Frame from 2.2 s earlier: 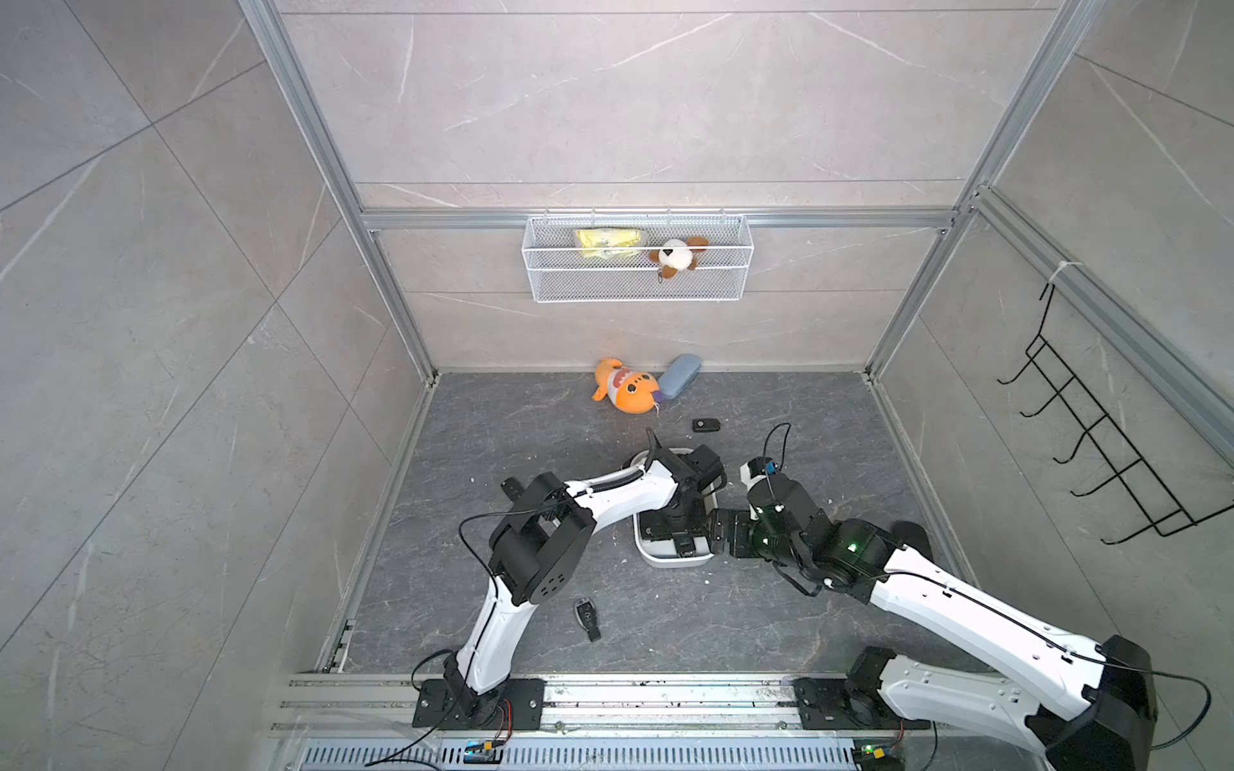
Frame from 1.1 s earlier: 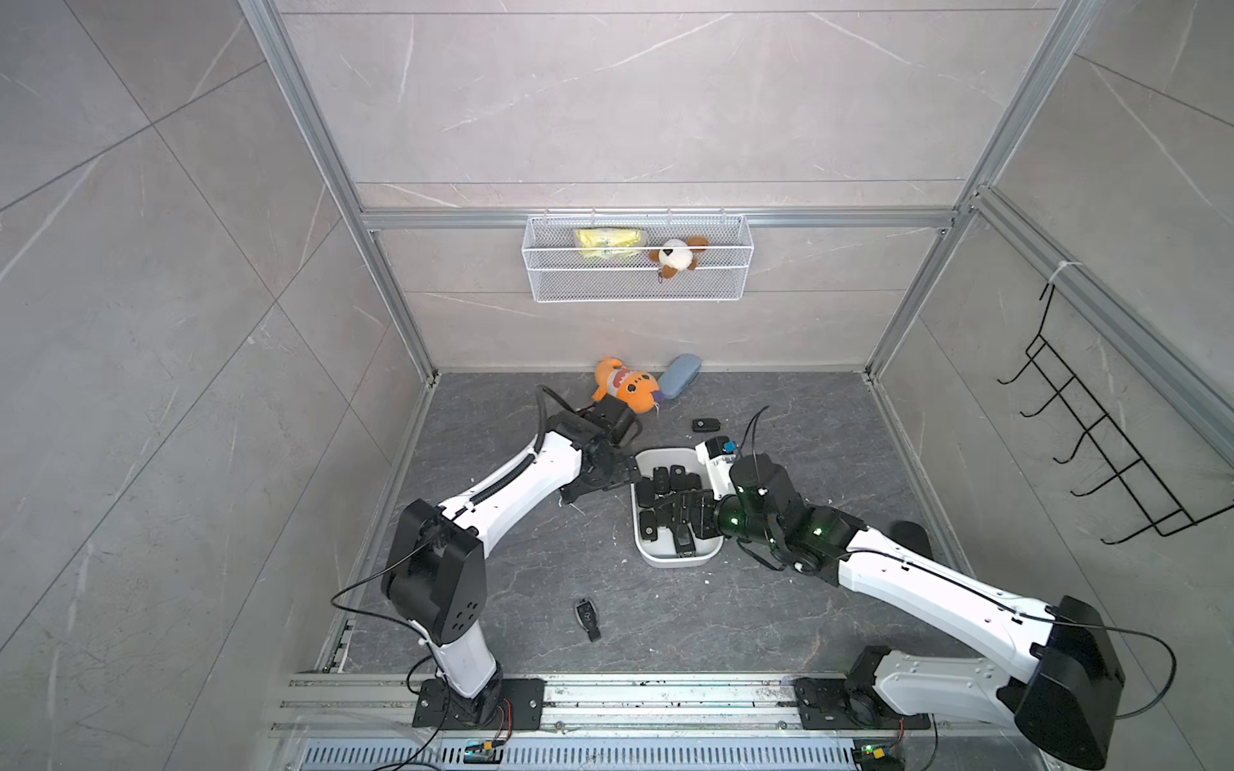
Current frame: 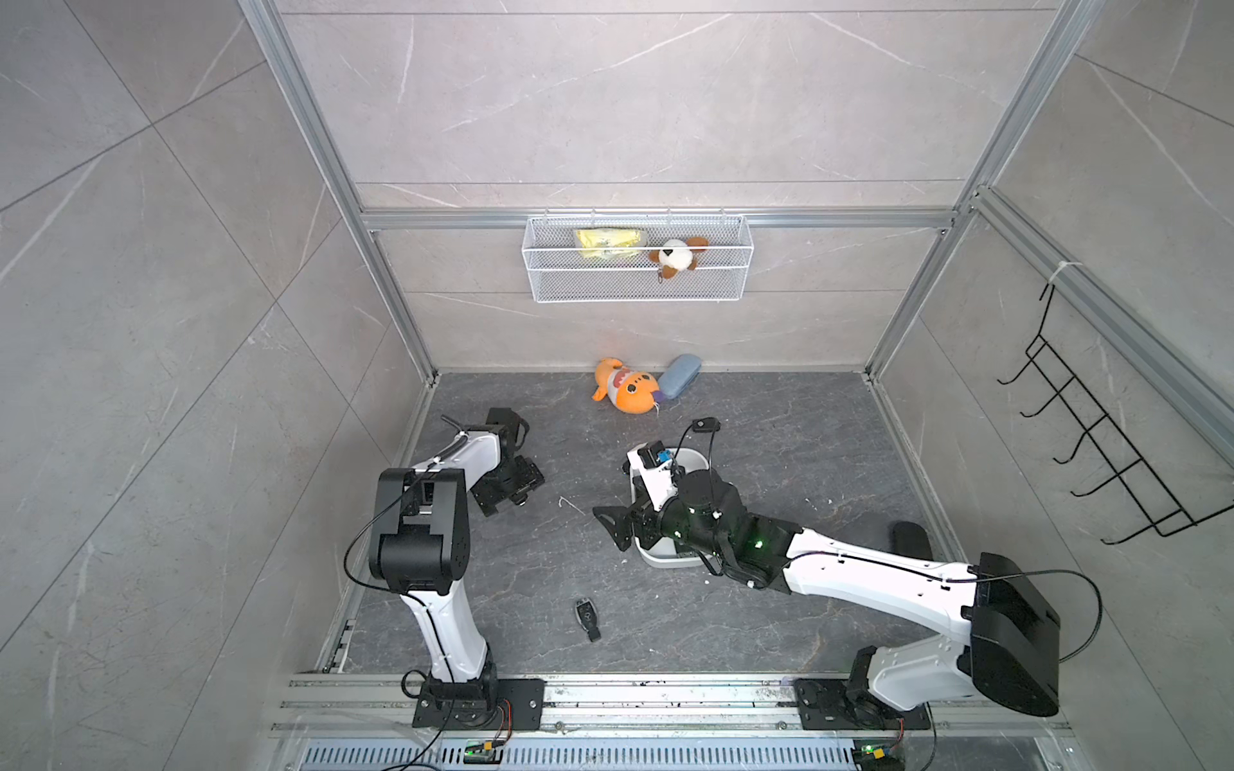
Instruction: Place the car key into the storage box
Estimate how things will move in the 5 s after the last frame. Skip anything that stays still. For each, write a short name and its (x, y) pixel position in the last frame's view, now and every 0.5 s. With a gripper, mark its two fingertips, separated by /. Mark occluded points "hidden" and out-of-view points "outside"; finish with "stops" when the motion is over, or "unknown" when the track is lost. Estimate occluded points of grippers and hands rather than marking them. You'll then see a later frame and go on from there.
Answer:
black car key: (513, 490) (513, 493) (522, 497) (588, 507) (652, 528) (665, 544) stops
robot's left gripper: (498, 510)/(533, 489) (507, 497)/(521, 489) (519, 499)/(532, 491) (582, 505)/(597, 500) (639, 521)/(656, 517) (654, 544)/(669, 541) (658, 545)/(674, 542) (655, 544)/(680, 540) (642, 529)/(679, 523) (590, 515)/(639, 499) (571, 506)/(620, 489)
robot's right gripper: (594, 510)/(632, 481) (597, 510)/(635, 480) (612, 509)/(653, 481) (644, 513)/(687, 487) (684, 528)/(728, 504) (701, 536)/(745, 512) (703, 538)/(747, 515) (703, 538)/(747, 515) (694, 538)/(738, 515) (684, 510)/(733, 493) (689, 455)/(737, 456)

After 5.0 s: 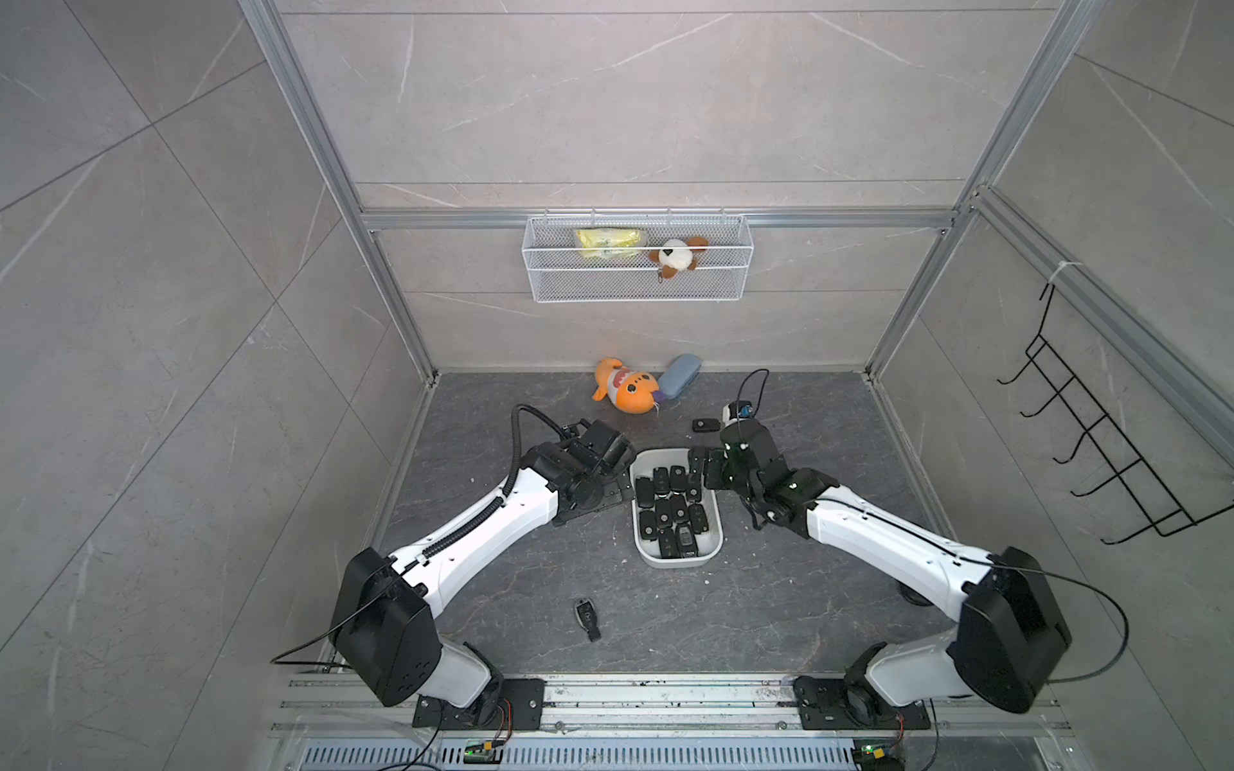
black car key: (706, 424) hidden hidden (704, 424) (706, 427) (708, 430) (704, 459) (692, 495) stops
robot's left gripper: (571, 506)/(620, 489) (556, 497)/(604, 478) (543, 496)/(590, 475) (538, 497)/(584, 476) (539, 498)/(585, 475) (546, 506)/(591, 483) (557, 508)/(600, 485) (558, 507)/(601, 484) (558, 507)/(601, 484) (558, 508)/(602, 487) (572, 486)/(615, 475)
robot's right gripper: (689, 455)/(737, 456) (694, 424)/(733, 440) (685, 422)/(714, 435) (687, 415)/(711, 423) (697, 423)/(711, 425) (704, 427)/(719, 428) (701, 451)/(717, 452) (685, 489)/(701, 487) (684, 501)/(700, 500) (677, 500)/(702, 498) (666, 475)/(713, 474)

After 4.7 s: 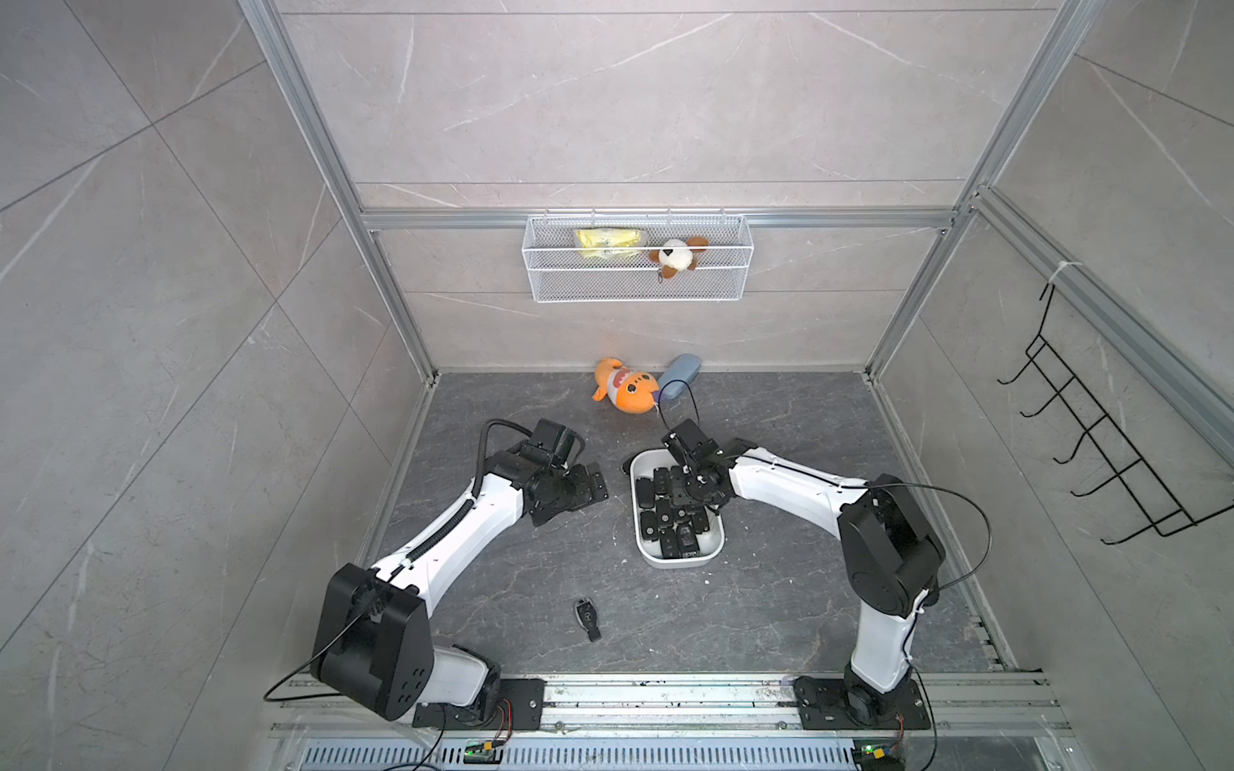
black car key: (629, 465) (629, 465) (629, 465) (626, 466) (619, 470) (614, 474) (611, 476) stops
robot's left gripper: (560, 508)/(605, 491) (584, 468)/(625, 459) (612, 447)/(652, 440) (621, 453)/(661, 454) (597, 459)/(637, 463) (583, 475)/(622, 478) (588, 482)/(626, 483) (597, 481)/(630, 475) (602, 476)/(629, 472) (604, 478)/(619, 478) (595, 479)/(611, 477)
robot's right gripper: (674, 494)/(703, 492) (670, 469)/(718, 470) (686, 474)/(735, 477) (688, 476)/(737, 481) (688, 479)/(737, 484) (683, 483)/(733, 487) (682, 485)/(731, 489) (681, 484)/(730, 488) (681, 484)/(730, 488) (674, 484)/(722, 488) (660, 494)/(705, 495)

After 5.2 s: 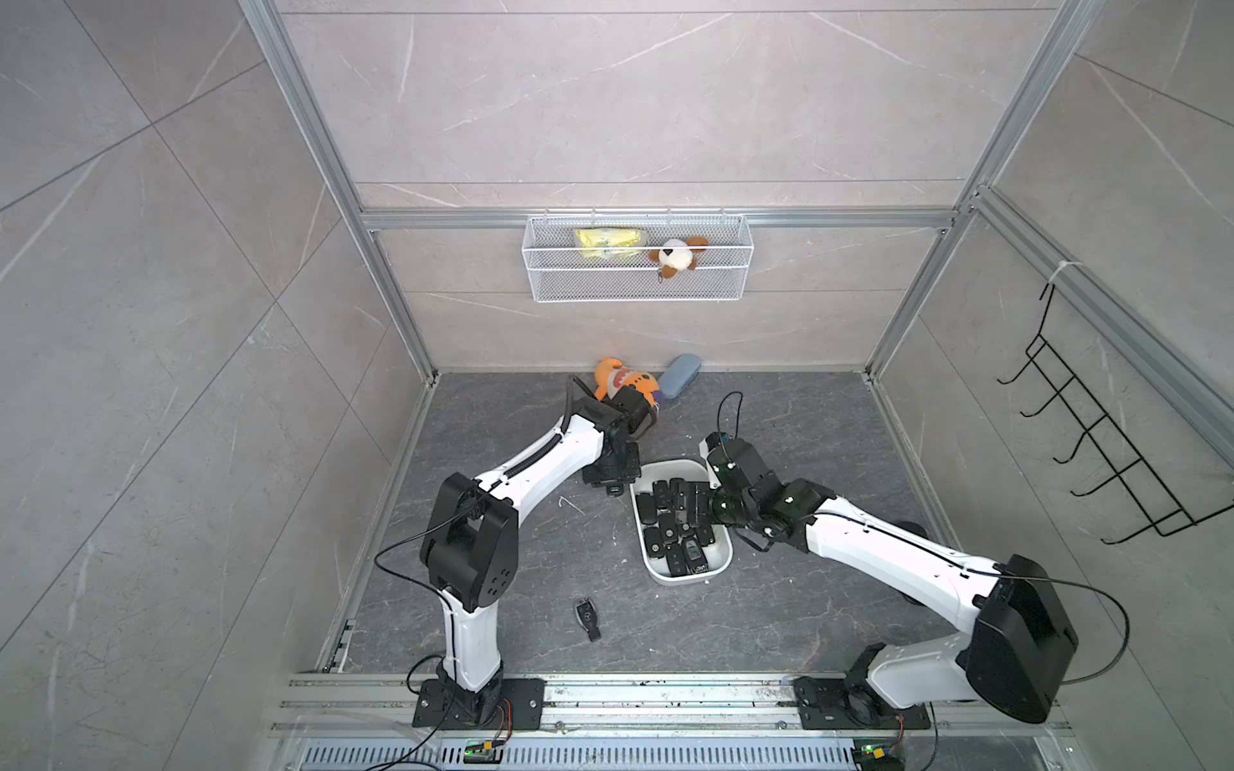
black car key: (615, 486) (652, 509) (665, 509) stops
long black car key: (586, 619) (586, 619) (586, 619) (586, 619) (586, 619) (586, 619) hidden hidden hidden hidden (571, 555)
robot's left gripper: (608, 482)/(624, 480) (644, 501)/(661, 500) (652, 508)/(668, 507) (648, 510)/(673, 508) (620, 502)/(660, 496) (556, 567)/(606, 548) (557, 625)/(595, 610) (586, 631)/(602, 625) (576, 604)/(588, 598) (584, 573)/(602, 560) (593, 544)/(614, 532)
robot's right gripper: (666, 500)/(711, 500) (691, 518)/(735, 518) (705, 523)/(750, 522) (705, 523)/(751, 523) (690, 525)/(733, 522) (657, 533)/(698, 523) (640, 533)/(680, 521) stops

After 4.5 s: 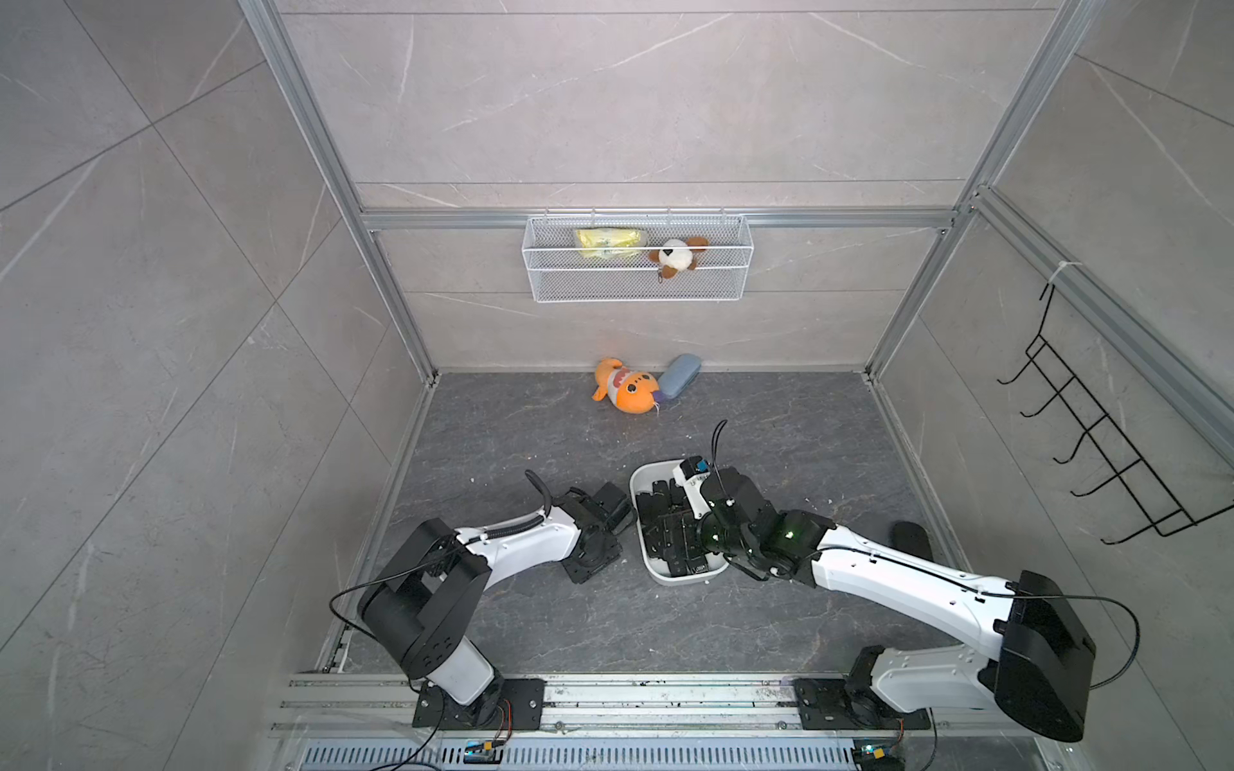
long black car key: hidden (571, 555) hidden hidden hidden hidden (578, 555) (578, 555) (582, 543) (640, 536) hidden
robot's left gripper: (586, 570)/(604, 557) (594, 542)/(615, 530) (564, 562)/(591, 549) (558, 569)/(592, 555) (553, 563)/(590, 561) (562, 554)/(594, 557) (575, 553)/(598, 554) (578, 553)/(595, 553) (583, 539)/(601, 538) (634, 530)/(653, 527) (665, 533)/(682, 531)
robot's right gripper: (644, 533)/(684, 521) (645, 533)/(686, 522) (642, 533)/(683, 521) (642, 533)/(683, 521) (642, 533)/(683, 521) (640, 534)/(681, 521) (635, 537)/(673, 523) (635, 537)/(673, 523) (640, 540)/(679, 526) (669, 540)/(709, 526) (698, 550)/(741, 538)

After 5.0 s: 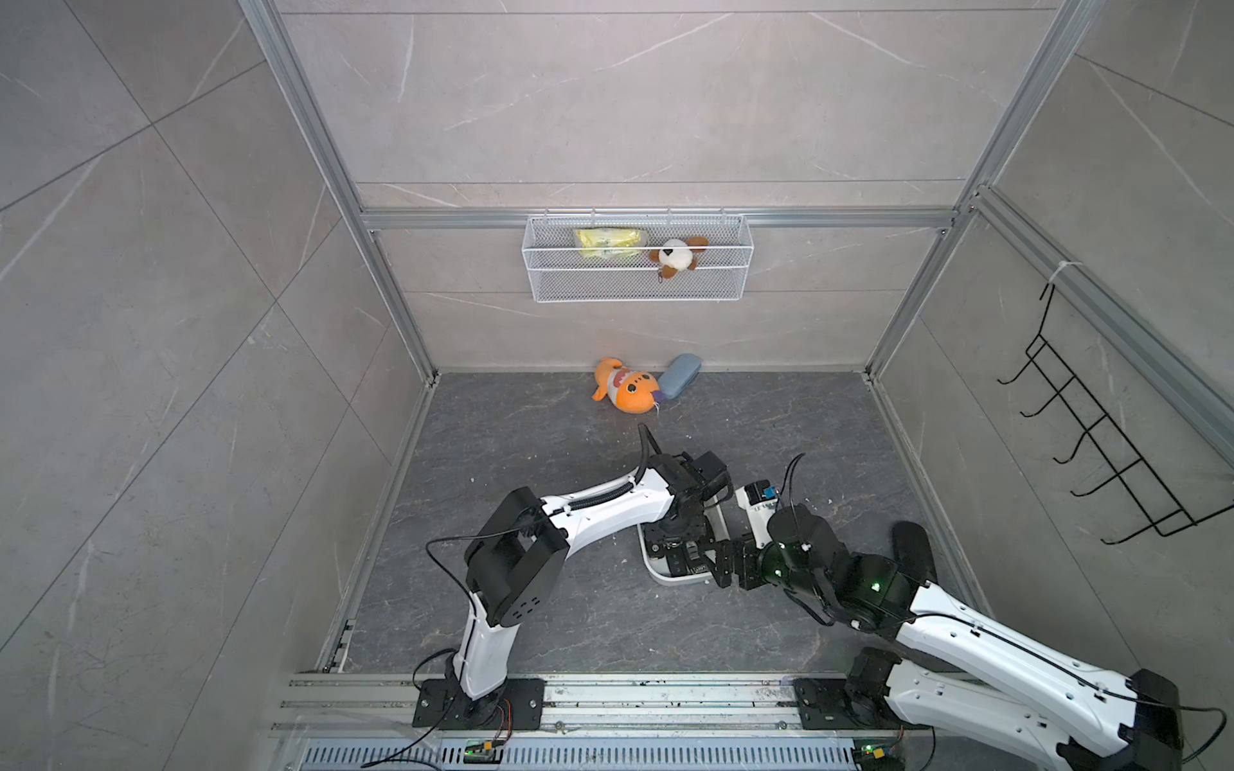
robot's left gripper: (665, 534)/(683, 532) (673, 539)/(690, 537) (670, 540)/(696, 537) (621, 487)/(671, 478) (487, 498)/(539, 481) (434, 530)/(481, 512) (449, 492)/(495, 478) (464, 489)/(509, 481) stops
robot's right gripper: (699, 551)/(741, 539) (702, 553)/(745, 542) (702, 553)/(745, 542) (715, 517)/(764, 510) (734, 483)/(790, 477) (778, 469)/(832, 471) (788, 471)/(838, 475) (783, 474)/(831, 476) (781, 474)/(830, 475) (774, 476)/(821, 473) (771, 476)/(814, 471)

